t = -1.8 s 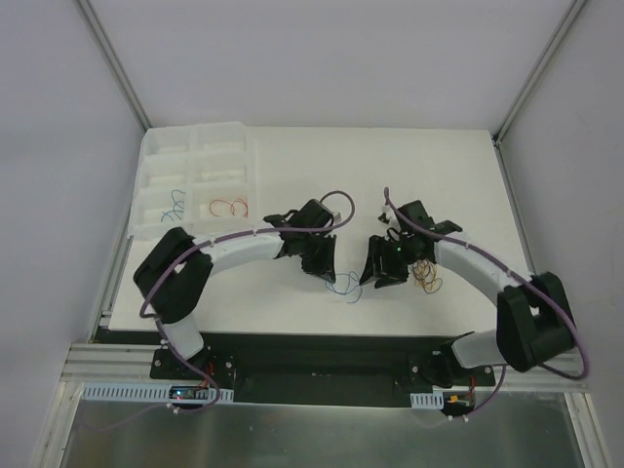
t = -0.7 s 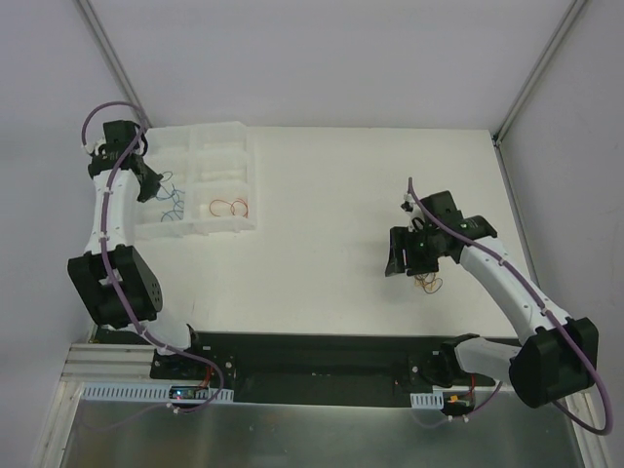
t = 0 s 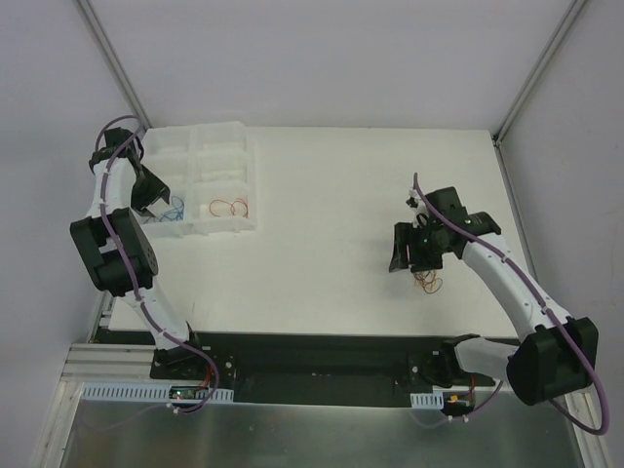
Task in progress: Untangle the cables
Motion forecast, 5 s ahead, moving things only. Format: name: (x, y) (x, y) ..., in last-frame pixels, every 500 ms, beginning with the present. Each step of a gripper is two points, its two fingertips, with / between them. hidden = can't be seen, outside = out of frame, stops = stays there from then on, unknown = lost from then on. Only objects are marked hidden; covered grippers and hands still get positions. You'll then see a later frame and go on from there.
dark brown cable: (424, 273) (424, 273) (400, 277) (367, 288) (368, 289) (369, 288) (369, 288) (369, 286) (362, 268) (310, 199) (257, 141)
yellow cable: (425, 274) (425, 274) (401, 282) (369, 291) (369, 291) (370, 291) (370, 290) (372, 288) (381, 278) (362, 265) (224, 234)
robot's left gripper: (153, 214)/(166, 203) (222, 206)/(241, 197) (318, 262)/(336, 265) (324, 274)/(339, 276) (333, 285)/(347, 286) (339, 287)/(356, 289) (346, 288)/(355, 289) (352, 285)/(353, 285) (323, 251)/(324, 251) (259, 156)/(261, 156) (249, 94)/(251, 94)
robot's right gripper: (391, 269)/(411, 269) (430, 263)/(448, 273) (397, 273)/(399, 274) (363, 286)/(367, 287) (367, 295)/(371, 296) (375, 293)/(375, 293) (372, 294)/(375, 295) (366, 288)/(373, 291) (389, 279)/(389, 279) (416, 278)/(417, 278) (396, 279)/(409, 280)

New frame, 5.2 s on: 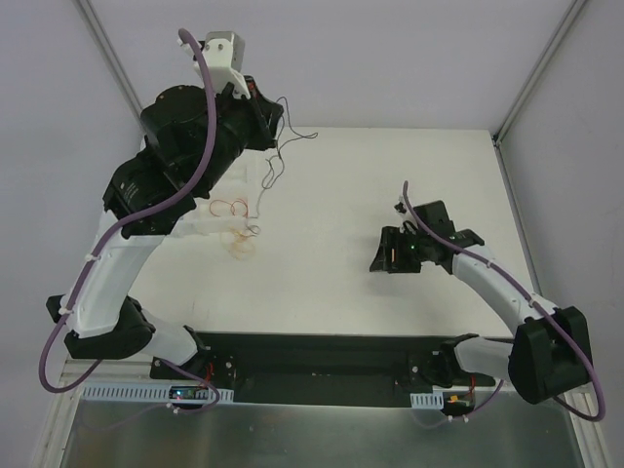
dark brown cable: (275, 163) (355, 214) (358, 236) (349, 233) (284, 192) (225, 156) (315, 214) (308, 244) (324, 237) stops
yellow cable: (239, 243) hidden (408, 252) (413, 255) (422, 263) (425, 271) (407, 273) (406, 281) stops
robot's left gripper: (279, 105)/(281, 105) (327, 196)/(329, 196) (328, 230)/(329, 230) (325, 225)/(326, 226) (141, 136)/(143, 136) (216, 133)/(218, 133) (274, 202)/(275, 203) (298, 223)/(299, 224) (312, 219)/(319, 220) (310, 221)/(340, 231) (325, 235)/(336, 240)
robot's right gripper: (371, 269)/(388, 270) (377, 282)/(392, 286) (409, 265)/(424, 273) (424, 262)/(425, 262) (457, 272)/(457, 272) (439, 266)/(439, 266) (427, 267)/(427, 267) (426, 278)/(426, 278) (424, 283)/(424, 283) stops

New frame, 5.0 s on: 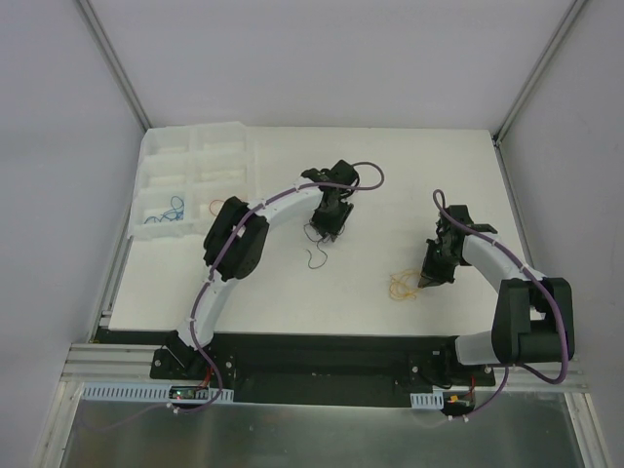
dark brown cable: (322, 238) (300, 213) (213, 163) (177, 164) (171, 171) (168, 175) stops
yellow cable: (405, 285) (403, 286) (401, 285) (397, 273) (397, 267) (377, 266) (358, 275) (350, 287) (351, 296) (355, 282) (370, 265)
robot's left gripper: (325, 235)/(334, 240) (303, 204)/(304, 204) (202, 134)/(203, 133) (174, 144)/(174, 143) (170, 155)/(172, 153) (162, 158)/(179, 142) (234, 180)/(252, 173) (331, 260)/(349, 263) (341, 287)/(355, 288) (336, 273)/(337, 273) (293, 230)/(294, 231)
robot's right gripper: (420, 285)/(420, 285) (417, 286)/(417, 286) (415, 287)/(415, 287) (413, 269)/(413, 269) (414, 263)/(414, 263) (400, 262)/(400, 262) (371, 272)/(371, 272) (368, 284)/(368, 284) (367, 293)/(367, 293) (389, 284)/(389, 284) (413, 284)/(415, 284)

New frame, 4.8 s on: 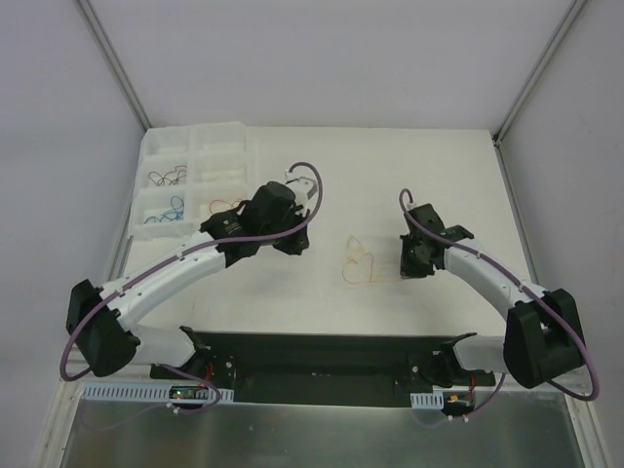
yellow cable: (360, 263) (392, 267) (388, 270) (381, 274) (361, 279) (361, 281) (359, 288) (342, 266) (299, 181) (248, 123) (239, 132)
robot's left gripper: (307, 243)/(308, 244) (302, 228)/(305, 229) (304, 242)/(328, 252) (300, 256)/(325, 265) (322, 257)/(350, 267) (349, 256)/(374, 271) (356, 282)/(361, 286) (337, 276)/(338, 277) (285, 168)/(286, 168) (237, 126)/(237, 125) (228, 137)/(229, 136)
robot's right gripper: (404, 276)/(404, 276) (392, 284)/(403, 286) (389, 251)/(405, 255) (346, 273)/(357, 275) (381, 257)/(399, 266) (397, 276)/(418, 286) (399, 278)/(420, 288) (398, 280)/(419, 291) (401, 279)/(423, 290) (409, 254)/(433, 265) (410, 252)/(434, 263)

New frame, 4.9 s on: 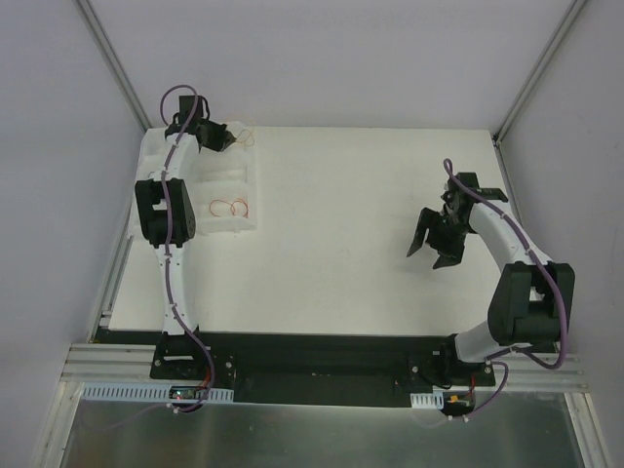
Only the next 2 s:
yellow cable: (241, 134) (226, 125) (227, 139) stops
robot's left gripper: (233, 139)/(233, 138) (218, 132)/(218, 131) (210, 138)/(215, 127) (224, 124)/(241, 109) (227, 183)/(263, 181)
robot's right gripper: (410, 255)/(434, 266) (411, 236)/(434, 247) (410, 242)/(433, 253) (407, 244)/(436, 255) (428, 233)/(460, 239)

